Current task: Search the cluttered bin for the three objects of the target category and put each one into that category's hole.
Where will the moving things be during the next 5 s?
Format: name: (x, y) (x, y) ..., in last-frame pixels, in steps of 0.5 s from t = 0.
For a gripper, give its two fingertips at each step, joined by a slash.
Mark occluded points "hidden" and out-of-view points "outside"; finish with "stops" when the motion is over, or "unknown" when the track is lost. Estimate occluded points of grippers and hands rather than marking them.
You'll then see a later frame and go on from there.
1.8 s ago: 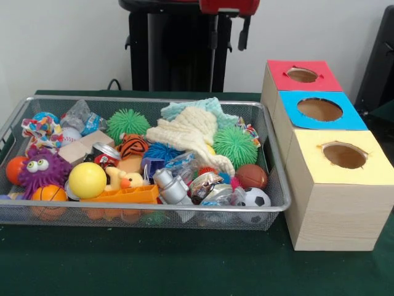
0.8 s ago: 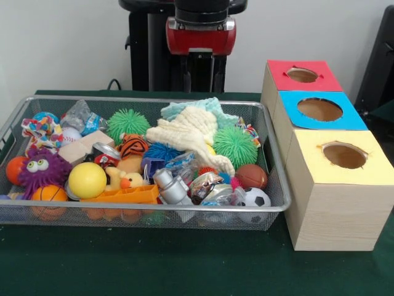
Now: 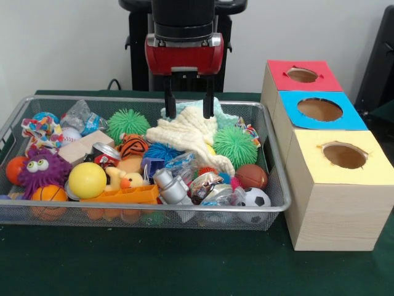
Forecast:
robot gripper: (171, 118)/(208, 118) (177, 129)/(214, 128) (172, 132)/(209, 131) (158, 129)/(195, 129) (124, 114)/(161, 115) (87, 108)/(124, 110) (86, 123)/(120, 124) (81, 131)/(114, 131) (67, 130)/(99, 131) (73, 138)/(103, 138) (64, 139)/(93, 139)

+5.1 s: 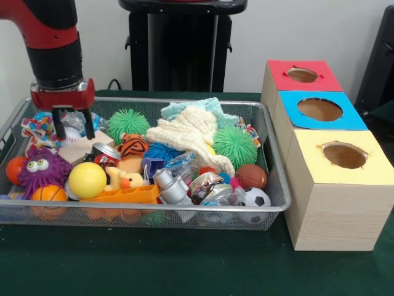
multicoloured polka-dot cloth: (41, 134) (34, 135) (33, 135) (33, 135) (33, 137) (30, 140) (29, 140) (33, 139) (35, 137) (33, 135) (31, 134)
robot gripper: (62, 139)/(91, 139) (45, 135)/(74, 135) (42, 133)/(71, 134) (39, 133)/(68, 134) (40, 138)/(69, 139) (37, 145)/(67, 149) (36, 147)/(64, 152) (47, 150)/(58, 152) (52, 149)/(61, 151) (74, 130)/(83, 131) (113, 110)/(123, 110)

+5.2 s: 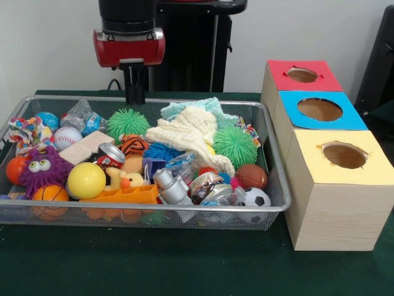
robot gripper: (130, 104)/(140, 104) (111, 111)/(141, 109) (91, 115)/(124, 114) (73, 122)/(103, 121) (60, 129)/(89, 128) (43, 131)/(74, 131) (24, 136)/(55, 137) (18, 152)/(49, 152) (18, 168)/(49, 166) (17, 169)/(47, 165) (4, 146)/(36, 147)

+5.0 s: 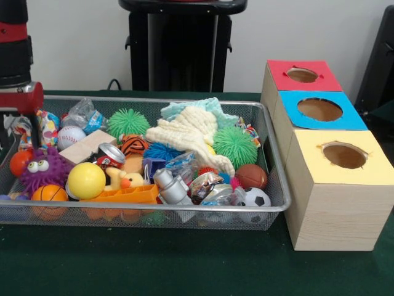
multicoloured polka-dot cloth: (34, 130) (36, 129) (36, 129) (36, 129) (36, 130) (36, 131) (36, 131) (35, 132) (34, 134) (33, 138) (33, 140)
robot gripper: (5, 147)/(37, 149) (2, 137)/(34, 138) (15, 135)/(46, 135) (31, 134)/(61, 133) (39, 139)/(70, 138) (42, 143)/(71, 142) (41, 144)/(70, 142) (37, 144)/(66, 143) (31, 146)/(61, 147) (27, 151)/(58, 153) (28, 155)/(53, 156)

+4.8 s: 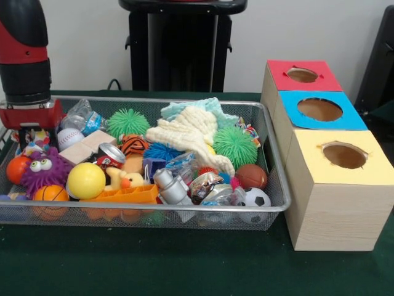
multicoloured polka-dot cloth: (33, 140) (33, 140) (44, 136) (79, 125) (118, 114) (151, 90) (210, 68) (257, 65) (277, 70) (289, 71) (301, 58)
yellow ball: (86, 181) (86, 181) (87, 180) (80, 178) (73, 179) stops
robot gripper: (25, 155)/(56, 156) (31, 155)/(49, 156) (50, 150)/(62, 150) (90, 136)/(101, 136) (130, 120)/(141, 120) (161, 96)/(172, 95) (221, 71)/(233, 70) (267, 70)/(278, 69) (285, 80)/(297, 81) (297, 80)/(309, 81) (310, 64)/(322, 65)

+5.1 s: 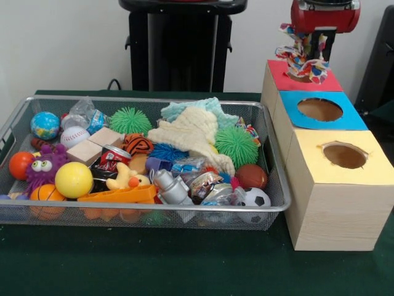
multicoloured polka-dot cloth: (303, 55) (310, 60) (319, 75) (337, 96) (360, 109) (351, 133) (347, 135) (343, 138) (343, 142) (341, 145) (341, 145)
robot gripper: (312, 61)/(325, 62) (320, 66)/(333, 67) (328, 82)/(342, 83) (348, 104)/(363, 104) (374, 118)/(390, 119) (364, 141)/(380, 142) (358, 145)/(373, 145) (353, 149)/(368, 149) (353, 155)/(368, 155) (351, 157)/(367, 158) (349, 159)/(365, 160)

